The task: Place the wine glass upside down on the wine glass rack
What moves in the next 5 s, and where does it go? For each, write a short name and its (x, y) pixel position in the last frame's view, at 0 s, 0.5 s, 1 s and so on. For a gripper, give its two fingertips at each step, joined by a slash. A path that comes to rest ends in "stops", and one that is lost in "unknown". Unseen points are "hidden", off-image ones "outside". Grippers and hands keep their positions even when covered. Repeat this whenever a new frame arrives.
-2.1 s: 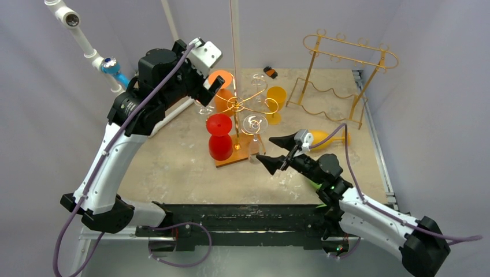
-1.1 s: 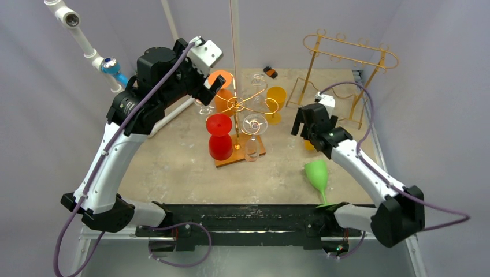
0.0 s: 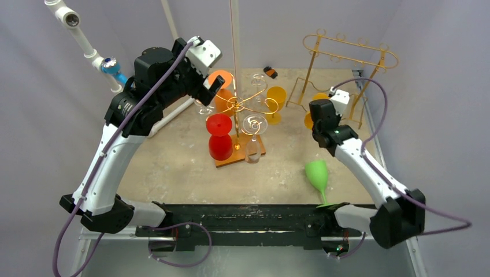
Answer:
yellow wine glass: (317, 115) (309, 117) (296, 112) (282, 101) (272, 93) (264, 90) (263, 85) (260, 93) (259, 97) (270, 99) (297, 102)
robot's left gripper: (195, 60)/(219, 83) (206, 63)/(226, 89) (221, 68)/(236, 98) (233, 64)/(244, 91) (237, 61)/(244, 80) (241, 64)/(241, 65) (241, 53)/(242, 55) (241, 59)/(241, 60) (244, 64)/(244, 66) (229, 33)/(247, 72) (198, 42)/(224, 75)
robot's right gripper: (326, 124)/(326, 124) (323, 132)/(323, 132) (316, 121)/(316, 121) (296, 105)/(296, 105) (292, 100)/(292, 100) (282, 107)/(288, 101) (293, 122)/(308, 101) (274, 107)/(282, 87) (250, 120)/(253, 99) (262, 107)/(272, 89) (284, 111)/(303, 100)

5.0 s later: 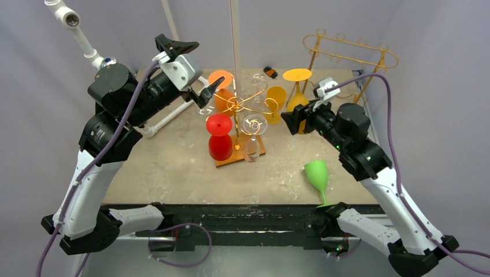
yellow wine glass: (299, 103) (301, 105) (285, 108) (279, 107) (275, 107) (269, 112) (272, 116) stops
robot's left gripper: (198, 43)/(224, 76) (204, 51)/(227, 82) (208, 57)/(230, 86) (209, 57)/(230, 87) (209, 57)/(230, 87) (209, 57)/(230, 87) (208, 56)/(230, 86) (208, 56)/(230, 85) (209, 58)/(231, 87) (208, 64)/(229, 92) (194, 105)/(205, 128)
robot's right gripper: (284, 112)/(303, 102) (287, 114)/(304, 105) (274, 119)/(288, 107) (268, 119)/(280, 105) (264, 120)/(275, 104) (259, 125)/(269, 108) (261, 130)/(271, 113) (262, 130)/(273, 115) (262, 130)/(276, 113) (266, 131)/(282, 115) (273, 140)/(286, 133)

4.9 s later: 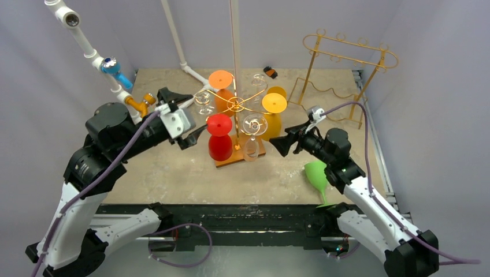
yellow wine glass: (272, 118) (272, 118) (272, 118) (272, 118) (271, 118) (266, 120) (255, 120) (255, 120) (254, 119) (251, 114) (250, 108)
gold glass rack with wooden base: (237, 124) (237, 124) (237, 124) (237, 124) (237, 124) (231, 124) (222, 122) (221, 122) (221, 120) (219, 114) (219, 110)
red wine glass: (220, 138) (220, 138) (220, 138) (220, 138) (219, 138) (213, 136) (202, 134) (202, 133) (201, 131) (199, 123) (198, 118)
orange wine glass: (223, 93) (223, 93) (223, 93) (223, 93) (222, 93) (218, 93) (207, 92) (208, 92) (209, 91) (210, 85) (208, 80)
clear wine glass: (253, 138) (253, 138) (253, 138) (253, 138) (253, 139) (246, 140) (232, 140) (233, 141) (232, 140) (228, 129) (228, 125)
robot's left gripper: (194, 96)/(209, 123) (195, 154)/(195, 160) (207, 174)/(205, 177) (220, 176)/(218, 179) (225, 175)/(223, 177) (221, 165)/(219, 168) (219, 163)/(217, 165) (220, 162)/(217, 165) (219, 161)/(217, 163) (218, 154)/(216, 156) (218, 149)/(215, 151)
robot's right gripper: (271, 138)/(285, 129) (279, 149)/(282, 149) (276, 154)/(277, 154) (272, 150)/(273, 151) (267, 151)/(268, 151) (258, 146)/(259, 146) (250, 143)/(251, 143) (249, 154)/(249, 155) (246, 158)/(247, 158) (242, 151)/(242, 151) (242, 145)/(242, 145)

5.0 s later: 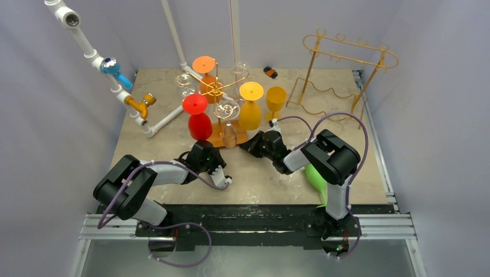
yellow wine glass: (275, 104) (275, 104) (275, 104) (275, 104) (273, 102) (273, 103) (273, 103) (295, 95) (319, 83) (303, 71) (293, 71)
robot's left gripper: (217, 149)/(215, 151) (217, 144)/(208, 154) (215, 161)/(204, 169) (213, 161)/(202, 170) (210, 156)/(200, 164) (209, 157)/(199, 165) (205, 141)/(200, 145) (191, 78)/(206, 106) (241, 50)/(253, 85) (258, 59)/(267, 86) (268, 65)/(271, 72)
robot's right gripper: (242, 145)/(242, 145) (249, 137)/(255, 140) (280, 127)/(297, 136) (284, 98)/(302, 106) (282, 100)/(297, 105) (281, 90)/(296, 96) (284, 101)/(285, 101) (308, 95)/(309, 95) (337, 82)/(338, 82) (323, 65)/(324, 65) (315, 64)/(316, 64)

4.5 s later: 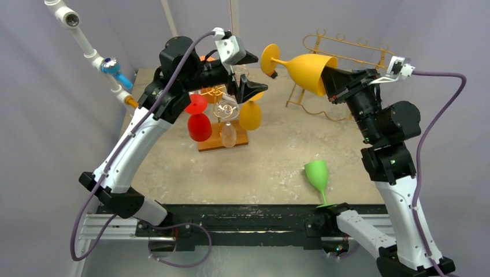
yellow wine glass: (302, 70) (292, 71) (282, 73) (271, 79) (270, 90) (272, 98) (294, 83) (313, 76) (325, 77) (329, 75) (330, 76)
robot's left gripper: (258, 59)/(268, 85) (268, 65)/(271, 72) (262, 56)/(263, 58) (251, 43)/(251, 44) (260, 59)/(260, 60) (264, 63)/(264, 64) (260, 43)/(264, 73) (233, 39)/(248, 76) (227, 55)/(243, 88) (228, 60)/(244, 92) (229, 63)/(244, 94)
robot's right gripper: (323, 65)/(323, 65) (315, 64)/(315, 64) (297, 78)/(311, 74) (288, 116)/(304, 101) (281, 107)/(292, 88) (261, 116)/(270, 97) (270, 110)/(283, 96) (299, 82)/(318, 79) (312, 79)/(331, 82) (316, 80)/(335, 83) (319, 79)/(338, 82)

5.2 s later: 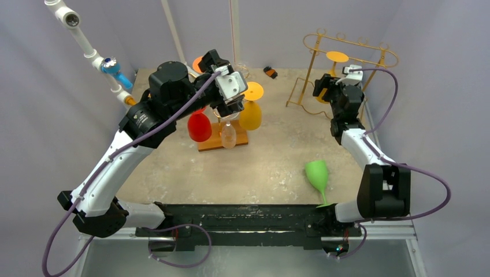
yellow wine glass: (329, 78) (329, 79) (326, 97) (310, 113) (300, 118) (304, 121) (305, 122) (305, 122) (307, 119) (304, 115) (298, 113)
long gold wire rack: (341, 77) (341, 77) (341, 77) (341, 77) (341, 77) (341, 77) (341, 77) (341, 77) (337, 74) (325, 73) (316, 73)
robot's right gripper: (318, 80)/(337, 83) (317, 81)/(336, 84) (314, 83)/(336, 87) (318, 81)/(338, 85) (324, 75)/(344, 81) (318, 21)/(338, 26) (310, 39)/(324, 42) (311, 43)/(321, 45) (313, 44)/(316, 45) (298, 49)/(300, 50) (280, 38)/(300, 44)

